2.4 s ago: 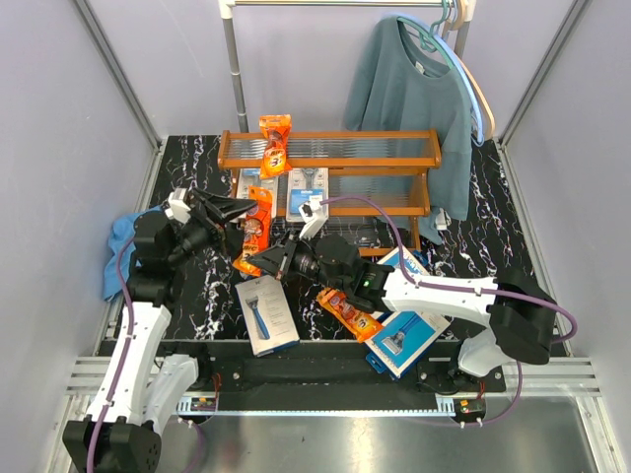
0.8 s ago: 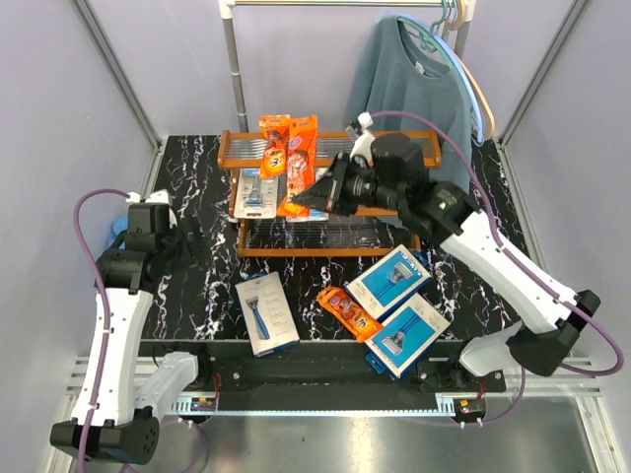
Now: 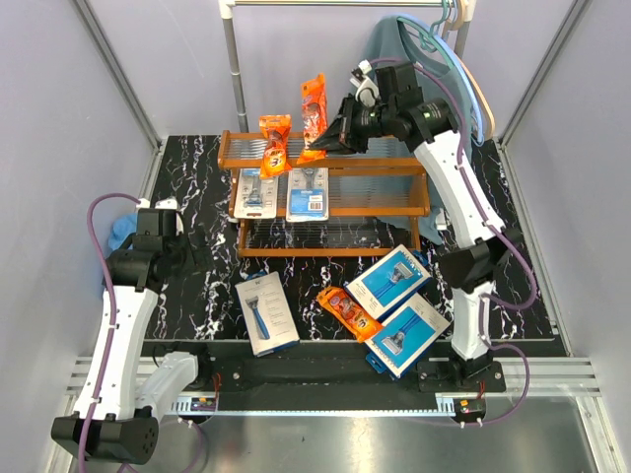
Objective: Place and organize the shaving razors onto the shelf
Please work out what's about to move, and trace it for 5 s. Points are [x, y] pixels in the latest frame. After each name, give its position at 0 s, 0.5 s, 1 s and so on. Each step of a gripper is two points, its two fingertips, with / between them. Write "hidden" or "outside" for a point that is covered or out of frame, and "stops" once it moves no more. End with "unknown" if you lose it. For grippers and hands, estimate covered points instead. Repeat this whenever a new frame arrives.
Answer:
orange razor pack: [314, 119] [309, 136] [307, 139] [307, 141] [310, 141] stops
robot's left gripper: [171, 272]/[209, 262] [172, 271]/[209, 262] [172, 270]/[209, 261] [171, 270]/[209, 261] [171, 270]/[209, 261] [171, 270]/[209, 261] [171, 270]/[209, 261] [204, 270]/[237, 261] [272, 292]/[301, 286] [324, 314]/[349, 305] [334, 322]/[356, 310]
robot's right gripper: [315, 150]/[315, 150] [312, 163]/[312, 163] [306, 163]/[310, 166] [301, 156]/[312, 165] [300, 147]/[320, 165] [307, 151]/[329, 168] [315, 158]/[340, 174] [330, 175]/[356, 190] [353, 237]/[377, 251] [364, 276]/[387, 291] [367, 280]/[390, 295]

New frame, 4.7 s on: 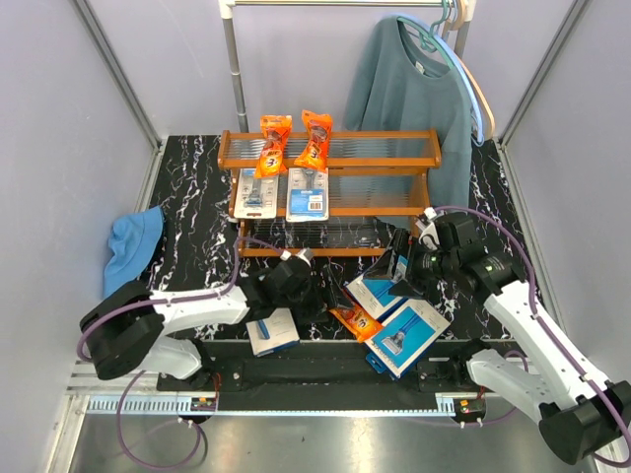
orange razor pack: [349, 313] [352, 312] [352, 306] [352, 298] [351, 290] [358, 285] [364, 281] [366, 281] [367, 281] [366, 280] [360, 250]
robot's left gripper: [328, 317]/[352, 306] [339, 321]/[355, 312] [349, 317]/[349, 317] [342, 312]/[342, 312] [343, 292]/[343, 292] [354, 292]/[354, 292] [360, 282]/[360, 282] [362, 284]/[362, 284] [352, 282]/[369, 288] [298, 261]/[329, 267] [226, 264]/[265, 264]
robot's right gripper: [366, 276]/[389, 290] [368, 281]/[391, 296] [368, 283]/[391, 298] [369, 285]/[392, 300] [368, 283]/[390, 298] [366, 284]/[386, 297] [368, 293]/[380, 300] [373, 296]/[373, 296] [374, 297]/[374, 297] [374, 296]/[374, 296] [369, 275]/[369, 275]

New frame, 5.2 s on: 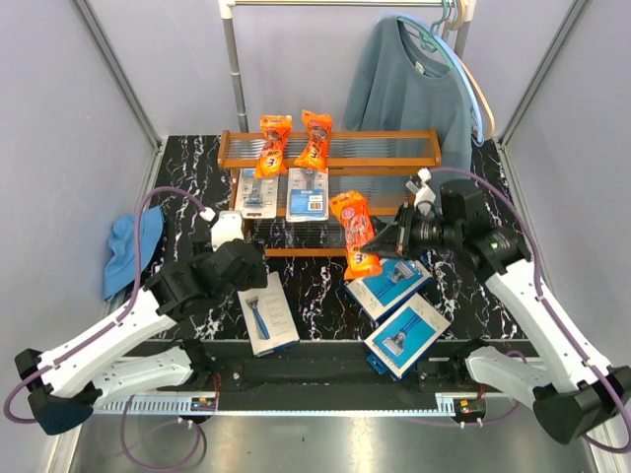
orange razor pack: [357, 235] [343, 182] [345, 134] [347, 132] [348, 133] [347, 135] stops
robot's left gripper: [221, 268]/[259, 267] [216, 270]/[255, 269] [216, 273]/[254, 273] [215, 273]/[254, 274] [215, 274]/[253, 275] [214, 275]/[252, 275] [214, 276]/[252, 276] [213, 276]/[252, 276] [214, 276]/[252, 276] [222, 290]/[259, 288] [226, 314]/[257, 300]
robot's right gripper: [365, 251]/[365, 251] [352, 197]/[352, 197] [354, 151]/[354, 151] [356, 147]/[356, 147] [357, 151]/[357, 151] [354, 151]/[356, 151] [346, 144]/[360, 156] [347, 136]/[369, 154] [352, 130]/[375, 149] [339, 188]/[364, 202] [302, 291]/[327, 297]

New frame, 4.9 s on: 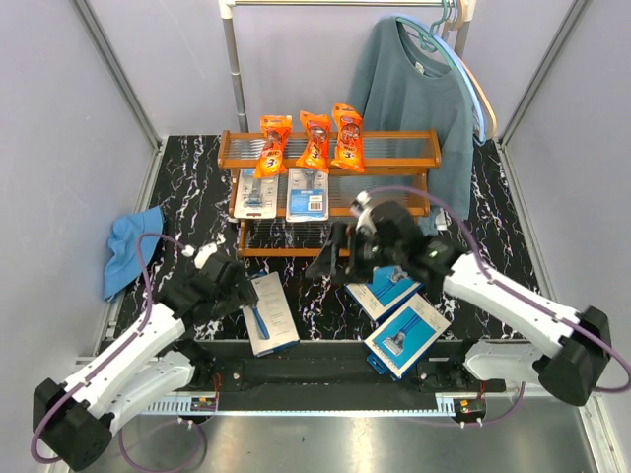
white razor box: [267, 313] [268, 312] [270, 308] [278, 314] [286, 327] [291, 328] [296, 318] [323, 319] [319, 325] [312, 334] [311, 330]
robot's left gripper: [221, 310]/[253, 296] [240, 320]/[268, 304] [245, 309]/[272, 294] [261, 308]/[283, 294] [268, 328]/[289, 315] [266, 331]/[288, 318] [264, 318]/[288, 307] [289, 304]/[305, 304] [298, 313]/[309, 318] [302, 313]/[304, 314] [302, 309]/[304, 310]
robot's right gripper: [309, 272]/[333, 278] [295, 314]/[318, 322] [272, 311]/[290, 320] [280, 324]/[299, 333] [287, 336]/[309, 346] [294, 343]/[301, 346] [304, 326]/[310, 329] [335, 330]/[340, 331] [332, 339]/[338, 338] [322, 346]/[328, 345] [323, 339]/[337, 336]

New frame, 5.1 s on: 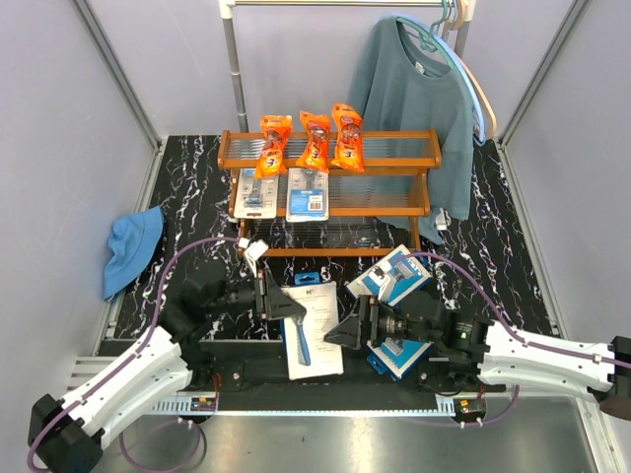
white razor box: [312, 329] [319, 308] [320, 293] [321, 289] [321, 292] [320, 293] [317, 299] [314, 303] [295, 303] [266, 291] [272, 267]
robot's left gripper: [303, 307]/[305, 308] [309, 287]/[311, 286] [309, 272]/[310, 272] [311, 269]/[311, 269] [311, 273]/[311, 273] [306, 279]/[313, 278] [261, 270]/[288, 266] [198, 267]/[235, 256] [195, 263]/[232, 252] stops
robot's right gripper: [325, 338]/[339, 335] [340, 333]/[350, 332] [340, 332]/[351, 333] [339, 328]/[347, 328] [340, 328]/[344, 328] [340, 329]/[344, 329] [340, 331]/[344, 331] [336, 330]/[342, 332] [316, 329]/[323, 332] [283, 313]/[287, 316] [286, 288]/[289, 293]

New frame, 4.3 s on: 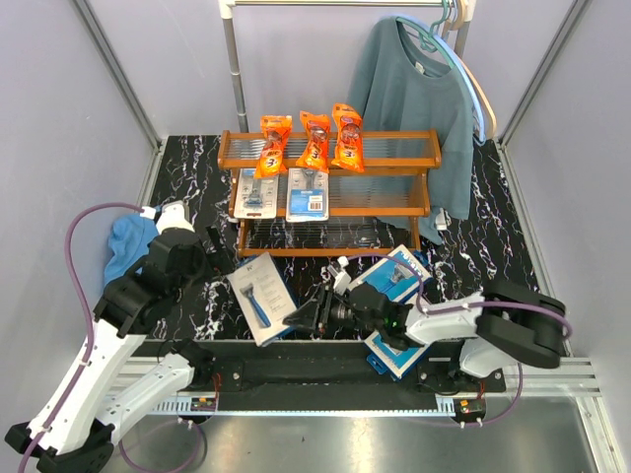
white razor box: [264, 299] [270, 274] [275, 252] [277, 238] [275, 229] [274, 225] [273, 226] [274, 231] [276, 235] [278, 239] [280, 240]
robot's left gripper: [194, 263]/[231, 253] [193, 264]/[230, 254] [192, 267]/[230, 257] [192, 268]/[230, 260] [194, 271]/[232, 264] [196, 272]/[233, 265] [195, 272]/[233, 265] [195, 272]/[233, 265] [196, 272]/[233, 265] [197, 272]/[234, 265] [245, 287]/[271, 282]
robot's right gripper: [286, 321]/[291, 323] [284, 300]/[288, 305] [291, 270]/[294, 276] [288, 255]/[291, 262] [284, 243]/[286, 250] [283, 242]/[285, 248] [281, 240]/[285, 251] [278, 243]/[285, 257] [279, 249]/[289, 265] [280, 258]/[294, 274] [282, 258]/[296, 274]

